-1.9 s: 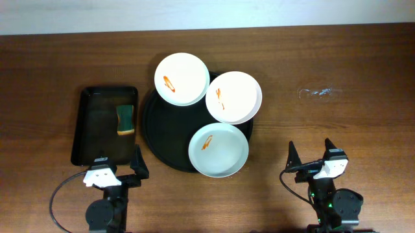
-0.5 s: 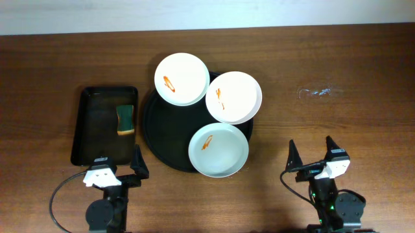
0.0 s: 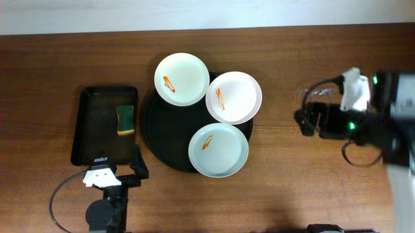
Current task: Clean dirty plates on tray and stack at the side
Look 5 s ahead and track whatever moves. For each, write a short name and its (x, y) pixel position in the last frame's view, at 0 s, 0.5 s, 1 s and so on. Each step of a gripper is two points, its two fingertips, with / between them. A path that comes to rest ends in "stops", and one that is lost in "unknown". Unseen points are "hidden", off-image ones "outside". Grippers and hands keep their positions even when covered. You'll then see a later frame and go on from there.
green and yellow sponge: (125, 120) (125, 120) (125, 120) (125, 120) (125, 120) (125, 120) (117, 121) (106, 121) (102, 119) (105, 119) (107, 121)
robot's left gripper: (103, 151)/(136, 146) (103, 151)/(136, 146) (103, 151)/(136, 146) (102, 151)/(134, 145) (83, 122)/(127, 123) (113, 111)/(132, 108) (120, 119)/(133, 117) (100, 119)/(108, 116) (98, 112)/(112, 109) (102, 113)/(114, 109) (113, 128)/(115, 127)
robot's right gripper: (296, 114)/(330, 117) (239, 148)/(267, 152) (232, 155)/(256, 165) (233, 161)/(253, 171) (230, 158)/(252, 168) stops

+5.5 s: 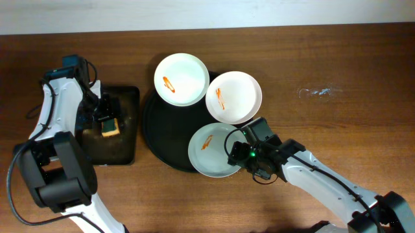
green and yellow sponge: (109, 123) (111, 126) (112, 129) (112, 128) (108, 122) (110, 122) (112, 122) (106, 120) (111, 118) (118, 115) (125, 112)
robot's left gripper: (95, 126)/(122, 118) (102, 121)/(123, 114) (100, 121)/(116, 115) (104, 124)/(123, 117) (108, 111)/(108, 111) (100, 126)/(122, 118) (113, 124)/(113, 124) (105, 122)/(105, 122) (111, 122)/(112, 122) (112, 121)/(112, 121) (114, 119)/(114, 119)
robot's right gripper: (230, 158)/(252, 168) (229, 158)/(252, 167) (229, 158)/(251, 167) (229, 158)/(251, 167) (228, 158)/(251, 167) (228, 158)/(250, 167) (228, 158)/(250, 167) (228, 158)/(250, 167) (228, 159)/(251, 166) (233, 156)/(246, 163) (242, 159)/(242, 159)

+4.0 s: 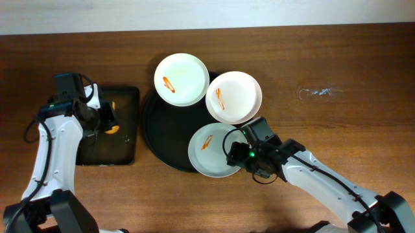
green and yellow sponge: (111, 118) (118, 115) (125, 112) (164, 116) (199, 123) (215, 148) (218, 150) (214, 146) (211, 144) stops
robot's left gripper: (111, 122)/(112, 122) (112, 121)/(112, 121) (114, 119)/(114, 119) (168, 117)/(168, 117) (199, 126)/(199, 126) (217, 151)/(217, 151) (218, 152)/(218, 152) (216, 149)/(216, 149) (210, 147)/(210, 147) (210, 147)/(210, 147) (208, 154)/(208, 154)
robot's right gripper: (228, 159)/(251, 166) (233, 156)/(246, 163) (242, 159)/(242, 159) (247, 149)/(248, 149) (248, 150)/(248, 150) (247, 151)/(247, 151) (247, 152)/(247, 152) (248, 154)/(248, 154) (245, 152)/(253, 154) (244, 162)/(244, 162) (244, 162)/(244, 163)

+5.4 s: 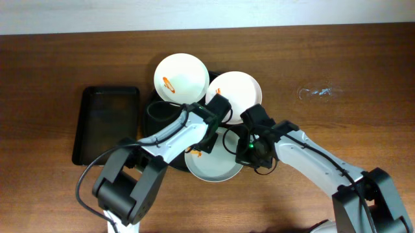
green and yellow sponge: (202, 144) (204, 150) (204, 147) (204, 144) (201, 139) (194, 130) (175, 118) (152, 113) (144, 119) (156, 121) (172, 131)
pale blue plate: (215, 154) (214, 159) (214, 159) (213, 159) (213, 159) (212, 160) (210, 152) (203, 131) (194, 113) (187, 117) (188, 120)
robot's left gripper: (196, 143)/(196, 143) (203, 152)/(203, 152) (211, 161)/(211, 161) (198, 149)/(198, 149) (202, 142)/(202, 142) (197, 138)/(197, 138) (176, 115)/(176, 115) (152, 114)/(152, 114) (140, 122)/(140, 122) (159, 124)/(159, 124) (184, 131)/(184, 131)
robot's right gripper: (242, 162)/(242, 162) (242, 164)/(242, 164) (242, 164)/(242, 164) (242, 164)/(242, 164) (242, 165)/(242, 165) (240, 163)/(240, 163) (241, 165)/(241, 165) (240, 122)/(240, 122) (227, 100)/(227, 100) (215, 113)/(215, 113) (206, 107)/(206, 107)

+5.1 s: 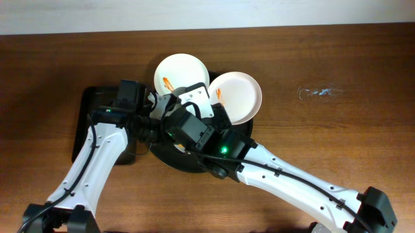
green and yellow sponge: (175, 134) (174, 142) (178, 146) (178, 144) (179, 137) (185, 135) (192, 133) (192, 133) (198, 139) (203, 146) (199, 142)
pale blue plate: (189, 120) (189, 117) (190, 117) (194, 118) (200, 122) (206, 126) (212, 131) (207, 137) (204, 141) stops
robot's left gripper: (186, 135)/(186, 135) (179, 144)/(180, 144) (169, 131)/(169, 131) (189, 151)/(189, 151) (179, 136)/(179, 136) (195, 141)/(195, 141) (192, 136)/(192, 136) (191, 133)/(192, 133) (195, 149)/(195, 149) (205, 152)/(206, 152) (198, 146)/(199, 146)
robot's right gripper: (206, 106)/(206, 106) (208, 104)/(208, 104) (208, 104)/(208, 104) (208, 104)/(208, 104) (209, 105)/(210, 105) (227, 114)/(249, 113) (223, 132)/(239, 132) (231, 140)/(231, 140) (228, 141)/(228, 141) stops

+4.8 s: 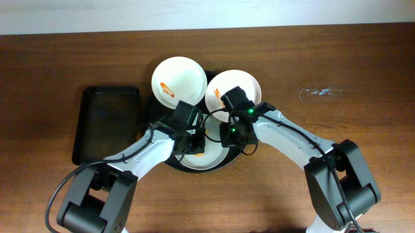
green and yellow sponge: (199, 142) (198, 141) (199, 139) (201, 137) (199, 141) (201, 152) (200, 150) (188, 150) (146, 158) (135, 136) (128, 130)
pale blue plate: (202, 142) (202, 142) (202, 142) (202, 142) (202, 142) (202, 142) (202, 142) (202, 142) (163, 158) (144, 162) (142, 161)
greenish white plate: (179, 83) (179, 83) (179, 83) (179, 83) (179, 83) (179, 83) (179, 83) (179, 83) (158, 100) (148, 105) (147, 105)
pinkish white plate: (233, 96) (233, 96) (233, 96) (233, 96) (233, 96) (233, 96) (233, 96) (233, 96) (212, 110) (202, 116) (201, 118)
round black tray: (197, 122) (197, 122) (197, 122) (197, 122) (197, 122) (197, 122) (197, 122) (197, 122) (171, 140) (161, 146) (160, 146)
rectangular black water tray: (107, 126) (107, 126) (107, 126) (107, 126) (107, 126) (107, 126) (107, 126) (107, 126) (86, 124) (77, 123) (77, 123)
robot's left gripper: (199, 146)/(199, 146) (196, 147)/(196, 147) (201, 145)/(201, 145) (195, 143)/(195, 143) (197, 149)/(197, 149) (201, 162)/(201, 162) (197, 157)/(201, 154) (192, 157)/(192, 157) (135, 166)/(135, 166) (137, 130)/(137, 130) (119, 115)/(125, 112)
robot's right gripper: (228, 142)/(228, 142) (228, 144)/(228, 144) (227, 143)/(227, 143) (226, 142)/(227, 142) (226, 142)/(227, 142) (226, 142)/(226, 142) (224, 142)/(225, 142) (224, 141)/(224, 141) (224, 141)/(224, 141) (217, 137)/(223, 137) (186, 161)/(200, 154)

